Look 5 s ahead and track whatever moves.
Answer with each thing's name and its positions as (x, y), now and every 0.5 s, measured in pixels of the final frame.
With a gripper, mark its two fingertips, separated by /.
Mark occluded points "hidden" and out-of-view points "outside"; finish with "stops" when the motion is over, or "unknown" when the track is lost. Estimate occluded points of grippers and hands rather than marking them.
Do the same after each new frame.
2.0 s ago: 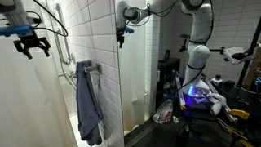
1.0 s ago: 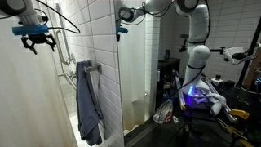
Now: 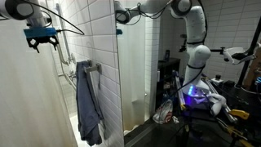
black robot gripper: (39, 53)/(56, 50) (41, 51)/(58, 48) (42, 50)/(58, 47) (43, 49)/(58, 46) (43, 49)/(57, 47) (43, 49)/(57, 47) (43, 49)/(57, 46) (43, 48)/(56, 46) (45, 49)/(52, 48) (46, 50)/(49, 49) (44, 51)/(45, 50)

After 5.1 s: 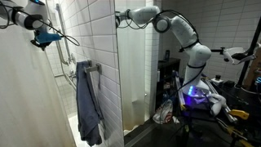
white shower curtain: (28, 81) (27, 81) (27, 81) (27, 81) (27, 81) (27, 81) (26, 82) (25, 84) (23, 87) (22, 90) (21, 92)
black robot gripper: (43, 51)/(44, 50) (39, 51)/(41, 51) (39, 51)/(40, 51) (39, 51)/(40, 51) (39, 51)/(40, 51) (38, 51)/(40, 51) (35, 51)/(37, 51) (31, 51)/(32, 50) (24, 51)/(26, 51) (18, 51)/(20, 51) (18, 51)/(19, 50)

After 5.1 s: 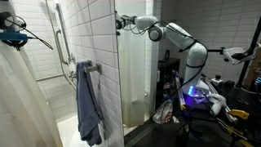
white shower curtain: (20, 93) (20, 96) (19, 101) (17, 109) (15, 118) (13, 125) (12, 128) (12, 127) (12, 128) (12, 129) (11, 130)
black robot gripper: (18, 51)/(20, 50) (15, 51)/(16, 50) (9, 51)/(10, 51) (2, 53)/(3, 52) outside outside outside outside outside outside outside

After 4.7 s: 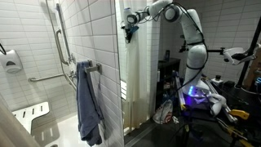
white shower curtain: (11, 129) (10, 131) (9, 133) (8, 135) (7, 137) (5, 139) (5, 139) (5, 139) (5, 140) (3, 141) (2, 145)

